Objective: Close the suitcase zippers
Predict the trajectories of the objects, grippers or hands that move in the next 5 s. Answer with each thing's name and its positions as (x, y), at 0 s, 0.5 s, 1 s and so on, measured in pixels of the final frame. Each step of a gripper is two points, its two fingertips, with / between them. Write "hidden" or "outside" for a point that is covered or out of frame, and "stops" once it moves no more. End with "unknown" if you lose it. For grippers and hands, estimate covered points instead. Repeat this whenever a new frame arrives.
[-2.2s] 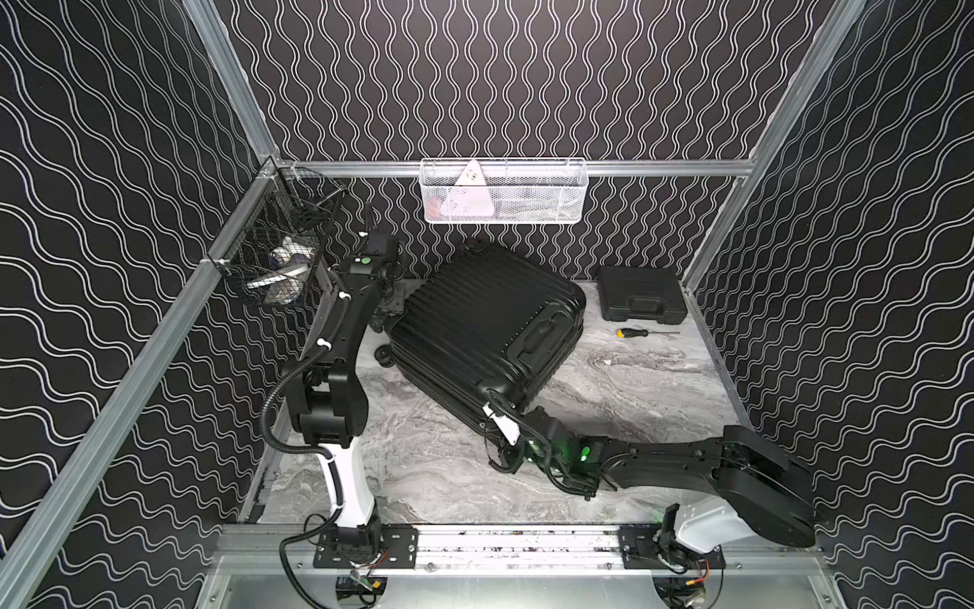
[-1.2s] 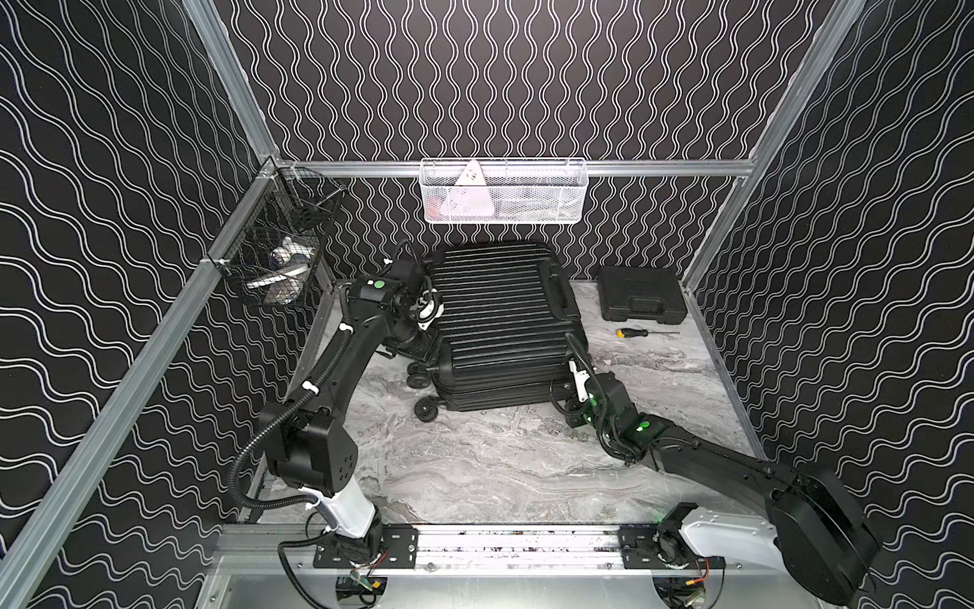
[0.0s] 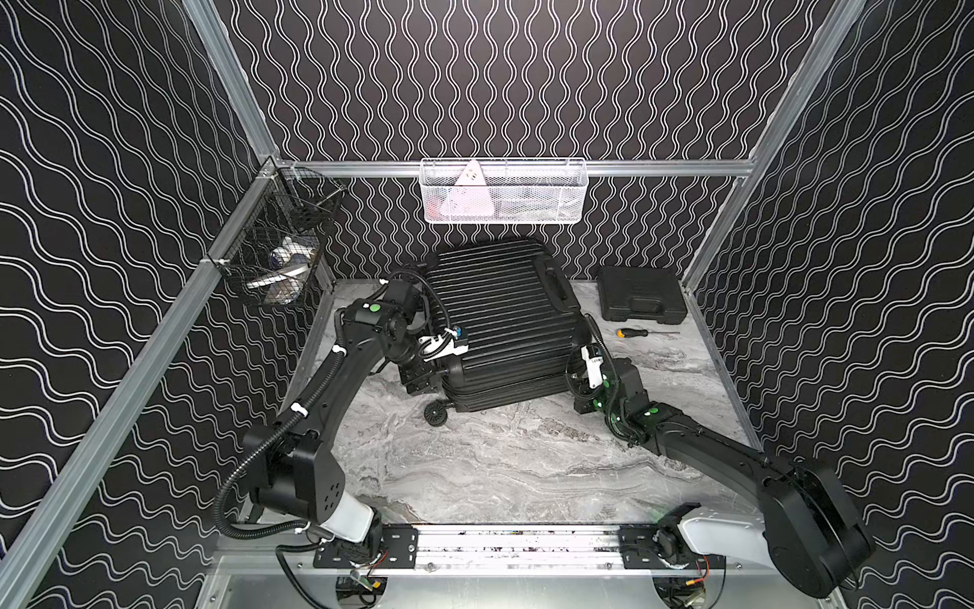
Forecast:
black hard-shell suitcase: (502, 323) (502, 323) (502, 323) (504, 324) (504, 324) (483, 330) stops
left gripper: (437, 388)/(444, 379) (435, 390)/(443, 382) (435, 388)/(443, 381) (444, 396)/(452, 387) (464, 407)/(473, 397) (485, 422)/(494, 412) (497, 427)/(506, 416) (503, 425)/(512, 413) (506, 423)/(515, 411) stops
right gripper: (571, 385)/(575, 381) (571, 385)/(575, 381) (571, 385)/(575, 381) (560, 385)/(565, 381) (549, 388)/(554, 384) (545, 380)/(550, 375) (541, 384)/(546, 379) (538, 396)/(543, 392) (533, 405)/(538, 401) (528, 414)/(533, 410) (524, 420)/(528, 415)

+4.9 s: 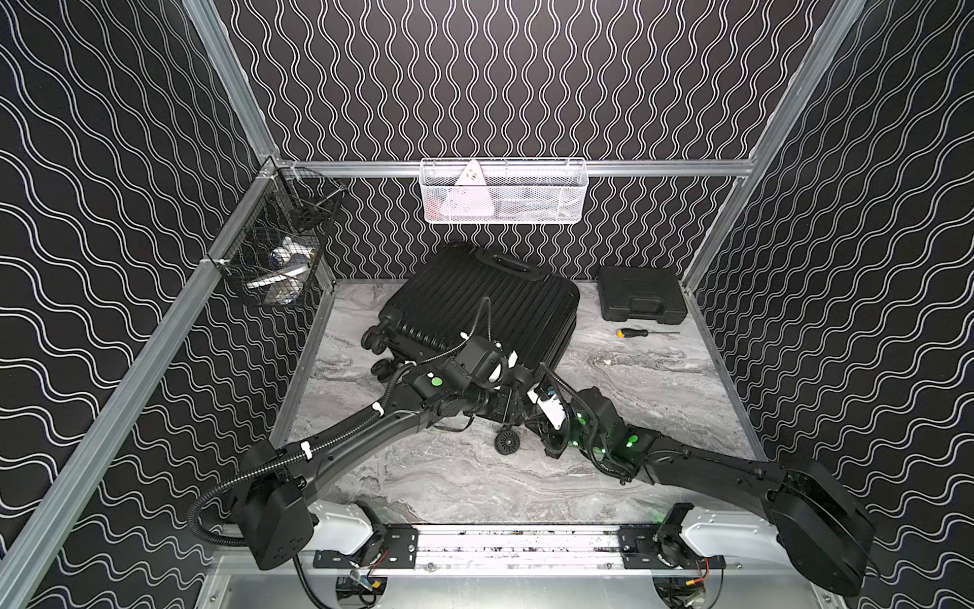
left gripper: (513, 422)/(522, 410) (518, 419)/(527, 406) (502, 398)/(511, 384) (439, 358)/(445, 342) (400, 350)/(405, 334) (397, 358)/(402, 346) (399, 374)/(402, 363) (400, 389)/(402, 378) (399, 391)/(400, 380) (397, 390)/(399, 379) (406, 393)/(408, 382)
right gripper: (524, 420)/(528, 416) (528, 417)/(532, 412) (538, 410)/(543, 405) (546, 402)/(550, 397) (546, 400)/(551, 396) (547, 399)/(552, 395) (553, 390)/(557, 385) (558, 388)/(562, 384) (553, 395)/(558, 390) (546, 399)/(551, 394) (539, 396)/(543, 391)

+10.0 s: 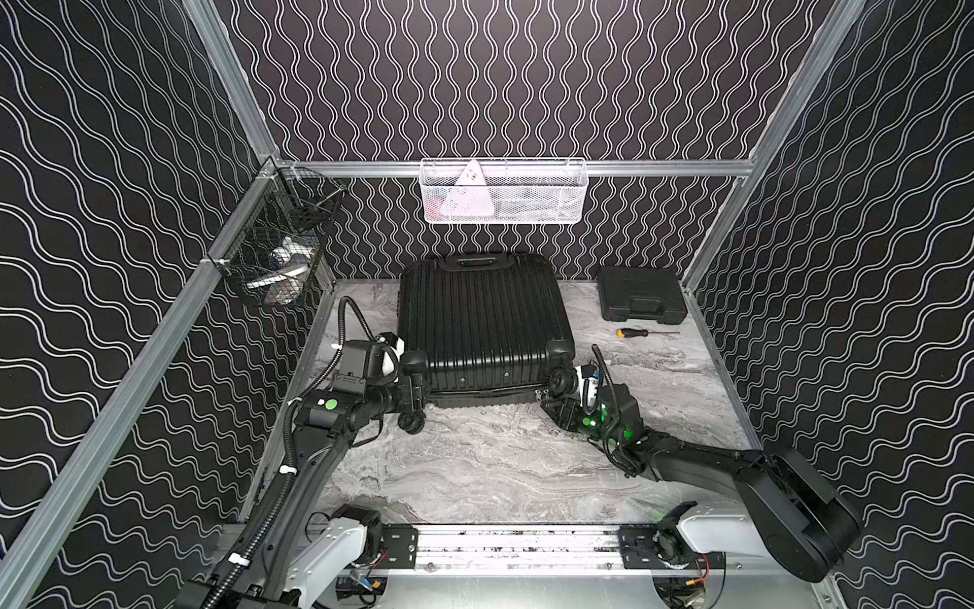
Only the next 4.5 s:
black hard-shell suitcase: (482, 330) (482, 330) (482, 330) (482, 330) (482, 330) (483, 330) (486, 329) (495, 324) (504, 318) (504, 318)
left gripper: (411, 399)/(412, 388) (403, 388)/(405, 376) (390, 376)/(391, 364) (362, 375)/(368, 367) (362, 377)/(371, 376) (376, 400)/(383, 396) (398, 392)/(401, 386) (408, 395)/(412, 388) (419, 384)/(423, 376) (419, 384)/(423, 376)
right gripper: (540, 400)/(545, 396) (554, 400)/(560, 396) (586, 387)/(592, 382) (633, 371)/(641, 368) (656, 380)/(664, 377) (655, 383)/(663, 380) (645, 373)/(651, 368) (636, 368)/(642, 363) stops

